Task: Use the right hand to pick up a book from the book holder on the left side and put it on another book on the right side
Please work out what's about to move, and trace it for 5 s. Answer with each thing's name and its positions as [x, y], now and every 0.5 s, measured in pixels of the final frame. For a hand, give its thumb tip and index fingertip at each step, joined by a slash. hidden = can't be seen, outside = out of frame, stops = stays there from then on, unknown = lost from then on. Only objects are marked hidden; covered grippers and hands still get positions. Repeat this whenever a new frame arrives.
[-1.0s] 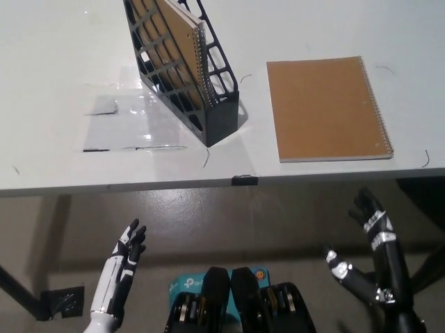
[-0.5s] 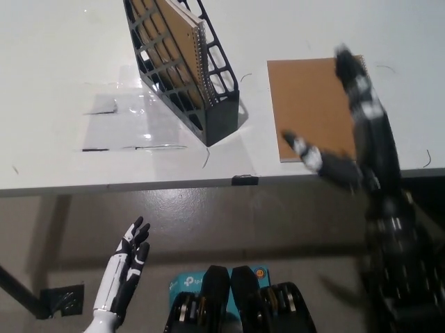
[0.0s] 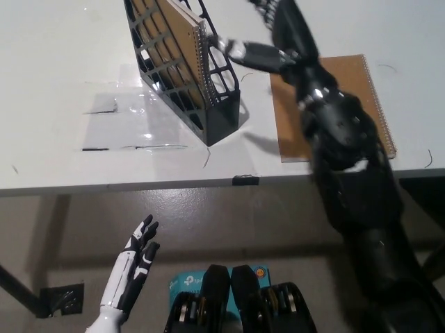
brown spiral notebook: [174, 50] [174, 50] [174, 50] [174, 50] [173, 50] [168, 47] [169, 47] [184, 36] [193, 22] [205, 0] [268, 0]
left hand: [156, 244]/[151, 216] [162, 246]/[160, 217] [170, 250]/[162, 220] [171, 250]/[163, 220] [170, 251]/[164, 220] [170, 250]/[164, 221] [170, 250]/[164, 220] [169, 250]/[163, 221] [168, 250]/[164, 221] [172, 253]/[166, 220] [175, 254]/[167, 221]
right hand: [209, 39]/[247, 0] [159, 51]/[191, 0] [153, 67]/[177, 0] [154, 76]/[185, 15] [153, 75]/[185, 17] [172, 58]/[189, 28] [176, 53]/[192, 31] [199, 31]/[221, 19] [221, 1]/[241, 0] outside outside

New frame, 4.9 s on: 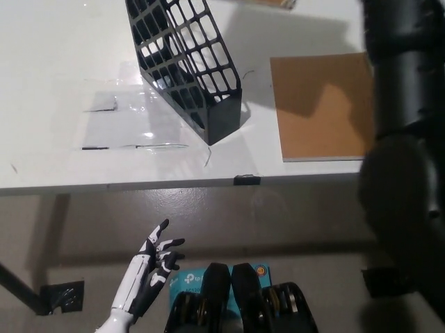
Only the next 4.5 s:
brown spiral notebook: [268, 0] hidden [332, 26] [329, 77] [328, 85] [327, 92] [327, 94] stops
left hand: [175, 253]/[167, 221] [177, 256]/[167, 222] [174, 257]/[165, 224] [168, 257]/[163, 223] [166, 258]/[162, 225] [163, 259]/[160, 226] [162, 250]/[161, 222] [165, 230]/[165, 205] [165, 210]/[165, 185] [166, 205]/[168, 180]
right hand: outside outside [372, 0]/[382, 0] [364, 24]/[375, 21] [377, 31]/[394, 18] [382, 21]/[413, 8] [369, 3]/[414, 0] [349, 85]/[392, 21] [331, 176]/[372, 102] [293, 224]/[330, 147]

